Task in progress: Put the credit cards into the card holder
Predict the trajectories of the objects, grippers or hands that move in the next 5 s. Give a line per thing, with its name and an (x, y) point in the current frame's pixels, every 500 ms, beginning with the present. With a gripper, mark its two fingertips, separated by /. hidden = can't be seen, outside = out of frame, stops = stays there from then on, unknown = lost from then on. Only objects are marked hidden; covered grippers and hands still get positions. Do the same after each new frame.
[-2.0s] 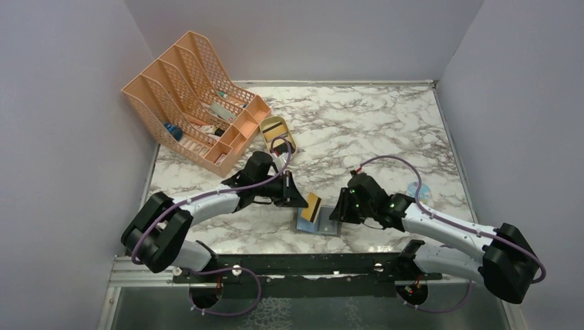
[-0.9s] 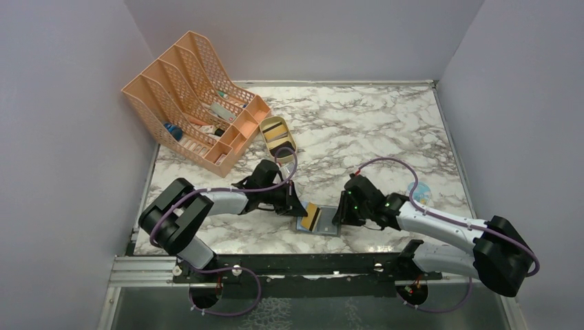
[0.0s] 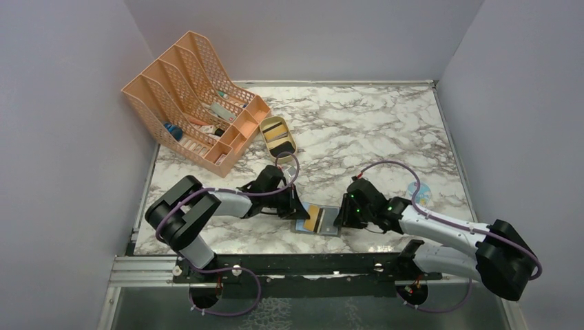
gold credit card: (314, 218) (316, 218) (318, 218) (320, 218) (321, 219) (323, 219) (326, 219) stops
robot's left gripper: (310, 217)/(310, 217) (312, 216)/(312, 216) (315, 217)/(315, 217) (315, 216)/(321, 214) (313, 214)/(322, 212) (318, 215)/(325, 214) (323, 220)/(330, 219) (322, 218)/(332, 217) (319, 183)/(333, 186) (278, 130)/(293, 138) (267, 128)/(277, 140)
robot's right gripper: (335, 223)/(341, 224) (335, 223)/(341, 224) (334, 224)/(340, 225) (336, 223)/(341, 224) (341, 220)/(347, 221) (341, 220)/(346, 221) (339, 219)/(344, 220) (341, 209)/(348, 210) (343, 203)/(351, 203) stops

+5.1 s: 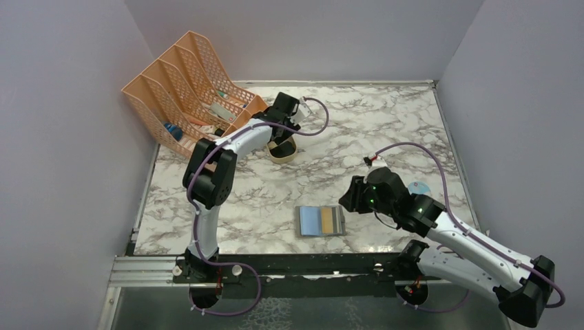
robot's left gripper: (267, 124)/(277, 135) (272, 129)/(277, 138) (279, 135)/(279, 136) (277, 135)/(277, 136) (271, 128)/(276, 137) (275, 135)/(275, 135) (281, 134)/(281, 134) (279, 123)/(287, 134) (280, 141)/(289, 153) (284, 143)/(284, 143) (282, 139)/(282, 139)

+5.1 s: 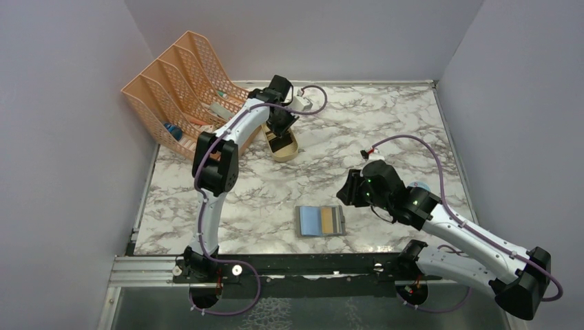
black credit card: (281, 140) (285, 138) (288, 136) (308, 164) (308, 169) (312, 179) (318, 191) (323, 203) (321, 212) (322, 217) (324, 220)
robot's left gripper: (282, 137)/(282, 137) (283, 128)/(283, 128) (287, 128)/(287, 128) (304, 157)/(304, 157) (304, 161)/(304, 161) (302, 167)/(303, 167) (296, 179)/(300, 176) (295, 190)/(295, 190) (304, 209)/(304, 209) (298, 213)/(298, 213) (298, 213)/(298, 213)
robot's right gripper: (338, 194)/(346, 193) (335, 192)/(343, 191) (328, 189)/(334, 190) (315, 178)/(320, 182) (315, 170)/(318, 176) (316, 172)/(316, 172) (322, 183)/(323, 183) (327, 202)/(328, 202) (325, 210)/(326, 210) (326, 215)/(327, 215) (331, 216)/(331, 216)

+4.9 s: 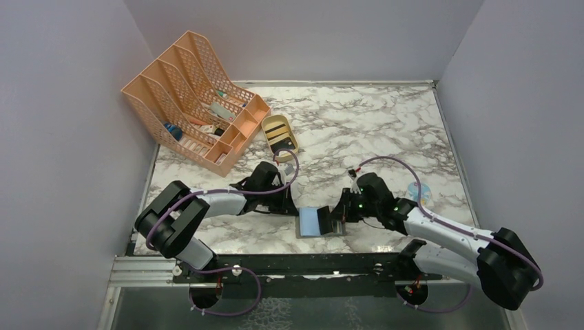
black credit card: (324, 220) (323, 220) (323, 221) (323, 221) (322, 221) (318, 221) (316, 221) (315, 221) stops
robot's right gripper: (329, 216)/(330, 216) (330, 218)/(331, 218) (328, 218)/(329, 218) (328, 217)/(329, 217) (327, 218)/(328, 218) (321, 212)/(327, 214) (323, 213)/(332, 215) (316, 217)/(324, 219) (310, 219)/(318, 221) (313, 218)/(323, 220) (306, 217)/(314, 218)

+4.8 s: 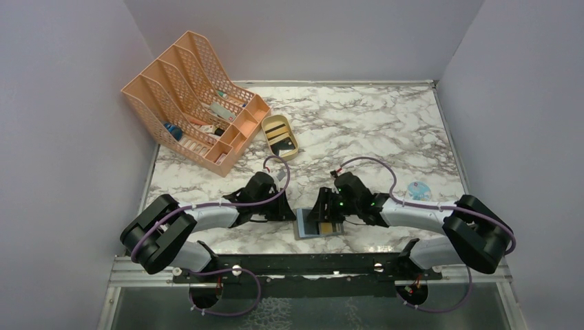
gold credit card: (328, 221) (327, 221) (327, 221) (323, 220) (310, 216) (293, 207) (287, 205) stops
black credit card: (311, 222) (310, 222) (309, 222) (307, 220) (297, 213) (280, 204) (274, 200) stops
grey card holder with blue sleeves: (318, 222) (318, 222) (318, 222) (315, 220) (305, 214) (289, 206) (282, 203) stops
robot's left gripper: (294, 218)/(296, 218) (291, 216)/(294, 216) (291, 215)/(302, 214) (296, 217)/(304, 215) (297, 201)/(298, 201) (273, 194)/(274, 195) stops
robot's right gripper: (308, 218)/(318, 220) (308, 218)/(317, 219) (326, 213)/(340, 214) (325, 221)/(337, 222) (317, 221)/(327, 219) (306, 213)/(311, 203) (296, 210)/(297, 198) (294, 209)/(296, 197) (297, 211)/(298, 200) (291, 207)/(292, 203) (294, 205)/(294, 203)

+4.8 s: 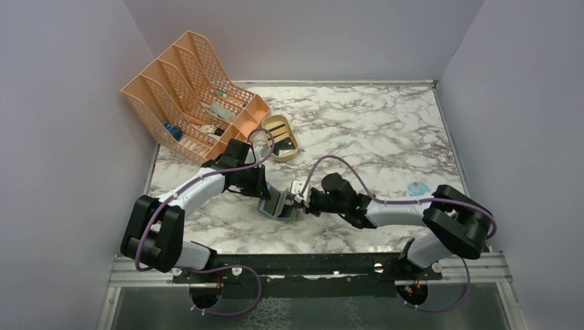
grey card holder with blue sleeves: (277, 202) (282, 206) (286, 211) (288, 212) (289, 213) (291, 214) (294, 218) (298, 218) stops
robot's left gripper: (268, 196)/(269, 196) (276, 194)/(281, 194) (287, 203)/(291, 201) (294, 209)/(296, 208) (291, 195)/(296, 195) (282, 205)/(288, 205) (286, 214)/(289, 214) (289, 214)/(292, 213) stops
robot's right gripper: (293, 205)/(293, 203) (291, 208)/(291, 206) (292, 208)/(292, 207) (293, 214)/(295, 205) (299, 215)/(304, 207) (304, 217)/(309, 216) (306, 216)/(310, 217) (306, 212)/(312, 212) (308, 213)/(313, 214) (304, 215)/(308, 216) (301, 215)/(306, 216)

